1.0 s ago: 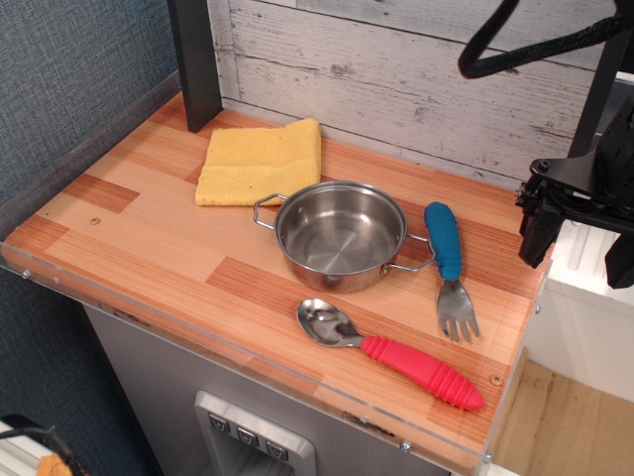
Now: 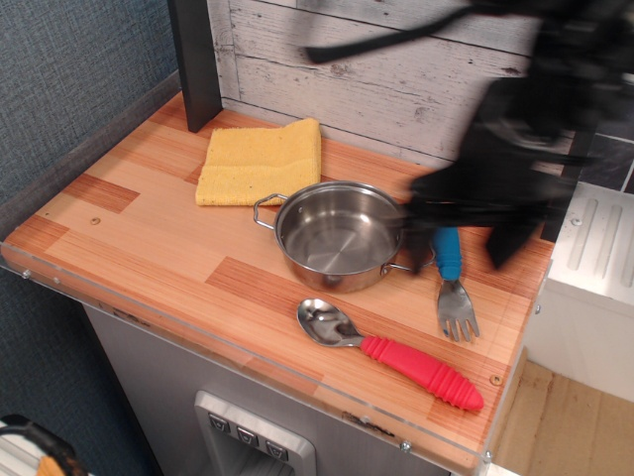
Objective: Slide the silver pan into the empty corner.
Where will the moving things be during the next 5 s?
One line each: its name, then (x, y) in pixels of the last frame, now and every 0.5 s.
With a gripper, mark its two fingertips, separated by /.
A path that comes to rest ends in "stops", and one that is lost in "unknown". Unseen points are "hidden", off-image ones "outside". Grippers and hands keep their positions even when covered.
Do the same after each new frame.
silver pan: (342, 236) (342, 236) (342, 236) (342, 236) (342, 236) (321, 232) (288, 225) (245, 221) (169, 228) (143, 220) (136, 219)
black robot gripper: (414, 273)/(496, 268) (313, 275)/(383, 253) (245, 279)/(306, 247) (266, 289)/(323, 260) (282, 292)/(315, 275) (268, 286)/(285, 274) (232, 274)/(248, 263) (189, 268)/(205, 257) (118, 283)/(133, 272) (97, 271)/(112, 260) (87, 271)/(110, 254)

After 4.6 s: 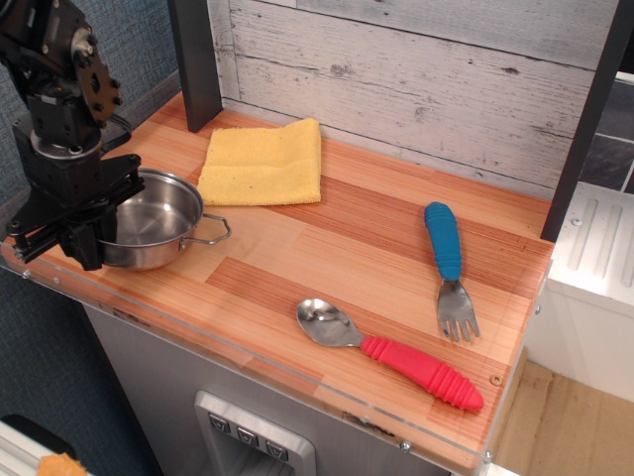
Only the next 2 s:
black robot gripper: (93, 269)/(108, 258) (85, 271)/(111, 253) (77, 274)/(114, 249) (76, 260)/(126, 229) (79, 235)/(144, 199)

